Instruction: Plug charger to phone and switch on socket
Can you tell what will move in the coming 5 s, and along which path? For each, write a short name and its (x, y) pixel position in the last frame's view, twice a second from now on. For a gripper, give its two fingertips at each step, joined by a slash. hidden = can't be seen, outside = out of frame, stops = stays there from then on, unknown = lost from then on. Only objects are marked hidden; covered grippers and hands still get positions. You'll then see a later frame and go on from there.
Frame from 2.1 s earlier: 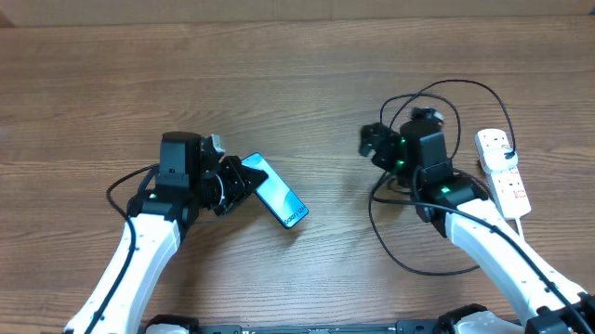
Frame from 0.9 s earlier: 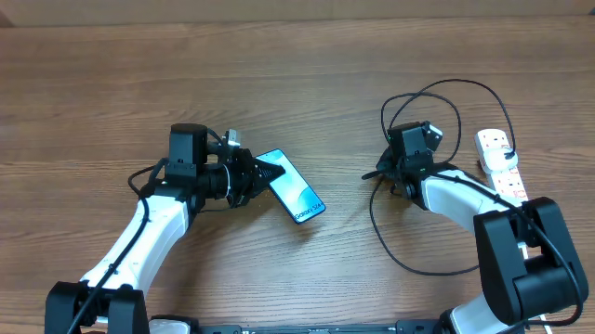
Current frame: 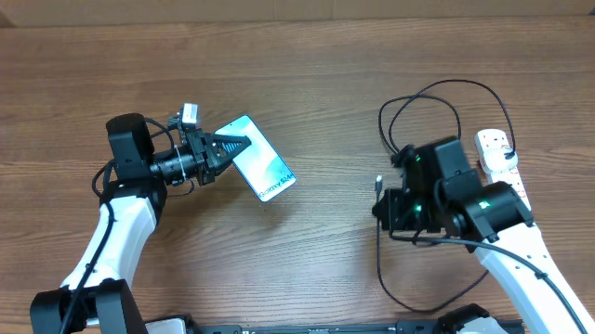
Galaxy smartphone: (256, 158) (267, 165) (280, 173) (278, 166) (282, 161) (288, 164) (288, 165) (288, 165) (287, 163) (284, 161) (288, 167)
black charger cable: (434, 175) (427, 180) (425, 182) (421, 180) (420, 180) (421, 180) (421, 179) (420, 179) (421, 180) stops
robot's left gripper: (248, 145)/(248, 145) (262, 151)/(262, 151) (275, 157)/(276, 157) (273, 152)/(273, 152) (278, 148)/(278, 148) (285, 150)/(285, 150) (285, 152)/(285, 152) (285, 151)/(285, 151) (285, 150)/(285, 150) stops
robot's right gripper: (375, 214)/(375, 214) (328, 252)/(328, 252) (321, 259)/(321, 259) (309, 249)/(309, 249) (308, 248)/(308, 248) (314, 247)/(314, 247) (311, 242)/(312, 242) (310, 241)/(310, 241) (308, 240)/(308, 240) (317, 251)/(317, 251) (299, 267)/(299, 267)

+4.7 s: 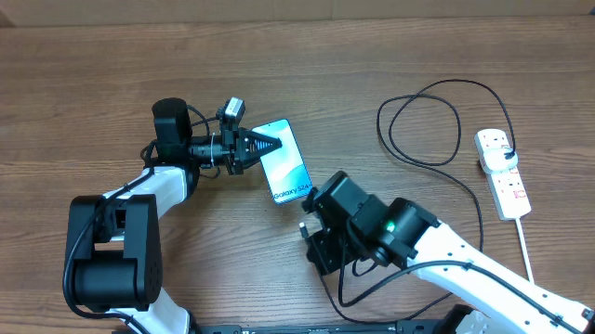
Galaxy smartphone: (283, 161) (292, 171) (297, 175) stops
robot's left gripper: (279, 147)/(279, 147) (290, 158)/(290, 158) (294, 162)/(294, 162) stops
robot's right gripper: (311, 258)/(311, 258) (304, 269)/(304, 269) (306, 260)/(306, 260) (306, 258)/(307, 258) (307, 257)/(307, 257) (308, 255)/(308, 255) (309, 255)/(309, 255) (303, 248)/(303, 248) (312, 247)/(312, 247) (309, 255)/(309, 255) (310, 257)/(310, 257)

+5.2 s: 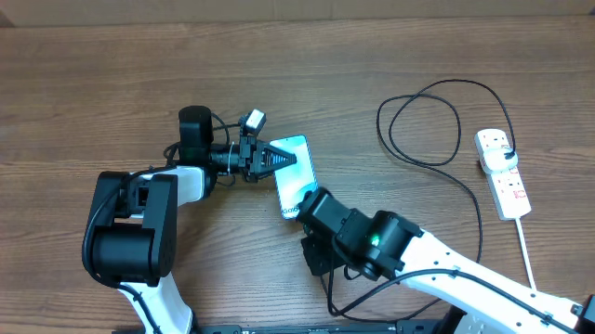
Galaxy smartphone: (295, 176) (291, 165) stops
robot's left gripper: (294, 162)/(294, 162) (290, 152)/(290, 152) (288, 150)/(288, 150) stops
robot's right gripper: (313, 251)/(313, 251) (308, 243)/(308, 243) (306, 241)/(306, 241) (305, 240)/(305, 240) (304, 237)/(304, 237) (303, 235)/(303, 235) (303, 225)/(303, 225) (305, 220)/(305, 220) (310, 222)/(310, 222) (302, 233)/(302, 233) (303, 229)/(303, 229)

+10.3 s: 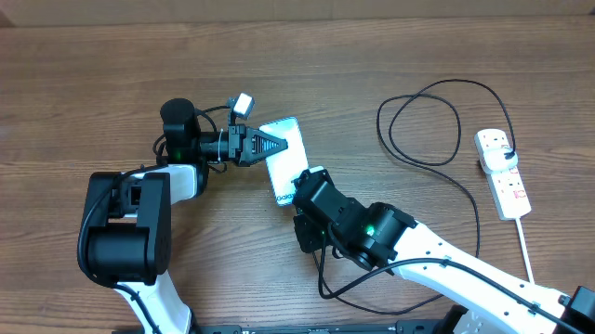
Galaxy smartphone: (285, 161) (285, 160) (285, 160) (284, 158) (280, 151) (286, 158) (317, 153) (298, 174) (280, 195) (263, 191) (265, 202)
black charger cable: (421, 176) (420, 176) (420, 176) (420, 176) (419, 174) (419, 174) (429, 175) (421, 180) (413, 184) stops
robot's left gripper: (286, 148)/(286, 148) (286, 147)/(286, 147) (286, 147)/(286, 147) (286, 146)/(286, 146) (281, 136)/(281, 136) (288, 145)/(288, 145) (319, 142)/(319, 142) (308, 170)/(308, 170) (284, 181)/(284, 181) (266, 177)/(266, 177) (268, 188)/(269, 188)
robot's right gripper: (304, 222)/(304, 222) (301, 217)/(304, 216) (294, 227)/(307, 222) (301, 213)/(301, 213) (294, 203)/(294, 203) (293, 213)/(312, 206) (307, 225)/(351, 203) (333, 232)/(379, 212) (335, 229)/(382, 210) (327, 227)/(374, 209) (318, 224)/(365, 209)

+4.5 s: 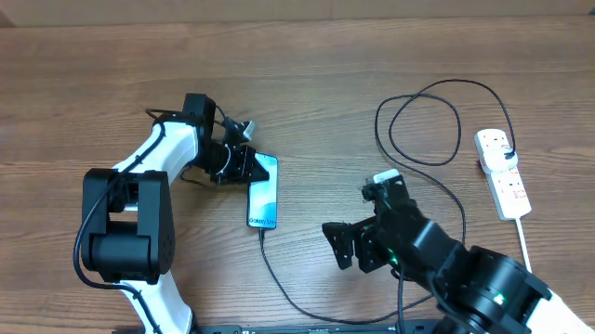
Galaxy smartphone: (263, 191) (265, 202) stops
robot's left gripper: (266, 177)/(266, 177) (268, 188)/(269, 188) (270, 187)/(270, 187) (265, 187)/(269, 186) (261, 189)/(273, 184) (257, 191)/(273, 184) (253, 191)/(270, 184) (251, 191)/(269, 184) (240, 183)/(273, 173) (219, 147)/(258, 139) (167, 137)/(223, 136)
robot's right gripper: (327, 227)/(374, 209) (318, 224)/(365, 209) (318, 224)/(365, 209) (318, 224)/(365, 209) (318, 224)/(365, 209) (318, 224)/(365, 209) (318, 224)/(365, 209) (318, 224)/(365, 209) (307, 212)/(352, 197) (373, 201)/(373, 201) (462, 203)/(462, 203)

